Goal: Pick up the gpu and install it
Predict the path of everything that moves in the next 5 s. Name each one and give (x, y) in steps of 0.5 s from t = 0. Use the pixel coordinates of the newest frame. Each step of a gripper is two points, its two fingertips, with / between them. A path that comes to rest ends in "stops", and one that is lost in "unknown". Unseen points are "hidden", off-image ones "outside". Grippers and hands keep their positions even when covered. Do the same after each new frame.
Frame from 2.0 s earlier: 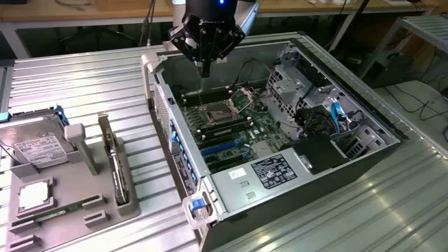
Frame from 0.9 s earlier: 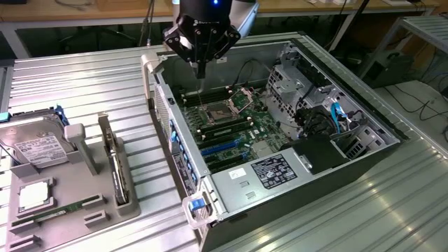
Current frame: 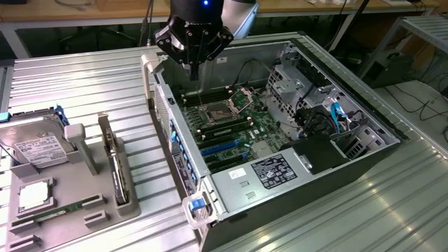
gripper: (195, 77)/(194, 77) (191, 78)/(191, 78) (186, 79)/(186, 79) (183, 80)/(183, 80) (177, 81)/(177, 81) (171, 83)/(171, 83) (164, 85)/(164, 85) (153, 87)/(153, 87) (145, 89)/(145, 89) (141, 89)/(141, 89) (137, 91)/(136, 91)

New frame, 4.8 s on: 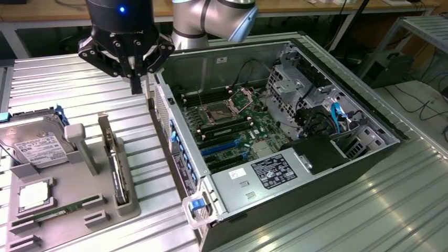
gripper: (138, 90)/(138, 90) (134, 93)/(134, 93) (134, 97)/(134, 97) (135, 101)/(134, 101) (133, 103)/(133, 103) (132, 104)/(131, 104) (129, 106)/(128, 106) (121, 107)/(121, 108) (114, 109)/(113, 109) (103, 112)/(103, 112) (97, 116)/(97, 116)

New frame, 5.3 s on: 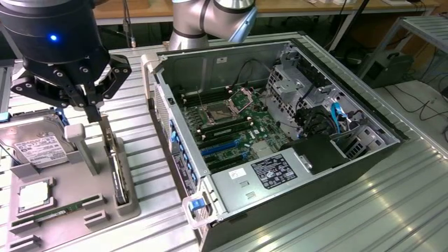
gripper: (96, 118)/(96, 118) (96, 118)/(96, 118) (96, 118)/(96, 118) (98, 118)/(94, 118) (106, 115)/(85, 120) (113, 112)/(76, 121) (113, 113)/(76, 122) (114, 115)/(77, 124) (114, 118)/(78, 127) (115, 121)/(80, 130) (116, 125)/(81, 134)

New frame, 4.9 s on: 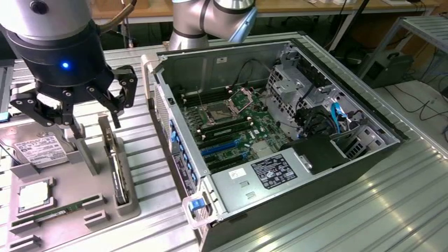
gripper: (116, 124)/(81, 133) (116, 128)/(82, 138) (118, 133)/(84, 143) (118, 137)/(86, 146) (119, 140)/(87, 149) (119, 143)/(88, 153) (120, 147)/(89, 156) (121, 150)/(91, 159) (122, 153)/(92, 162) (124, 158)/(94, 167) (125, 161)/(96, 169)

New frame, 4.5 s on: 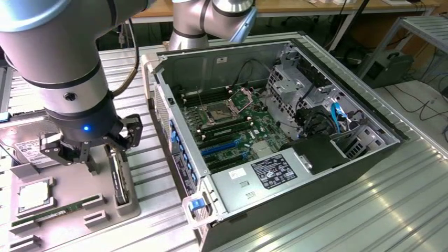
gripper: (124, 158)/(94, 167) (125, 161)/(96, 169) (126, 163)/(97, 172) (126, 165)/(98, 174) (127, 167)/(99, 176) (128, 169)/(100, 178) stops

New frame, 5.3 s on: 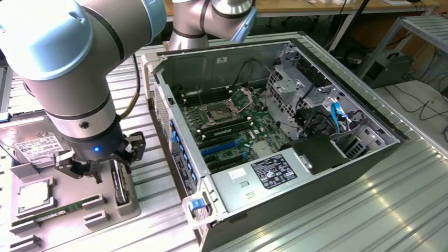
gripper: (128, 170)/(101, 179) (125, 172)/(105, 178) (124, 172)/(108, 177) (125, 172)/(109, 177) (125, 172)/(109, 177) (123, 173)/(112, 176) (122, 173)/(112, 176) (122, 173)/(112, 176) (122, 173)/(112, 176) (121, 171)/(112, 175) (120, 168)/(110, 171)

